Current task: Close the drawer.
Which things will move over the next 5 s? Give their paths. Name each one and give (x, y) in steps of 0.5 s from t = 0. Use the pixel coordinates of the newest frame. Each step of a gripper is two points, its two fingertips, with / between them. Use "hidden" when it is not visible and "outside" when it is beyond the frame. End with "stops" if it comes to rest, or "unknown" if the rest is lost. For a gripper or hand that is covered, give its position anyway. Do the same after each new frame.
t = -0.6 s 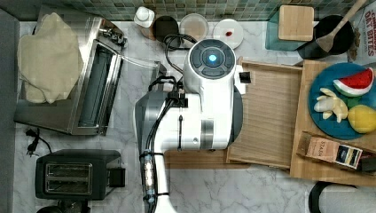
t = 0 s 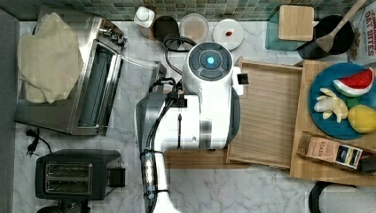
wooden drawer with black handle: (264, 114) (264, 114) (264, 114) (264, 114) (264, 114) (266, 114) (273, 115) (280, 116) (303, 118) (325, 121) (326, 121)
gripper: (200, 103)/(195, 99) (192, 101)/(187, 98) (184, 106)/(179, 105) (189, 111)/(184, 110) (190, 105)/(186, 104) (206, 113)/(201, 113) (223, 110)/(218, 109) (229, 112)/(224, 112) (250, 115)/(246, 115) (279, 121)/(275, 120) (279, 120)/(274, 119)

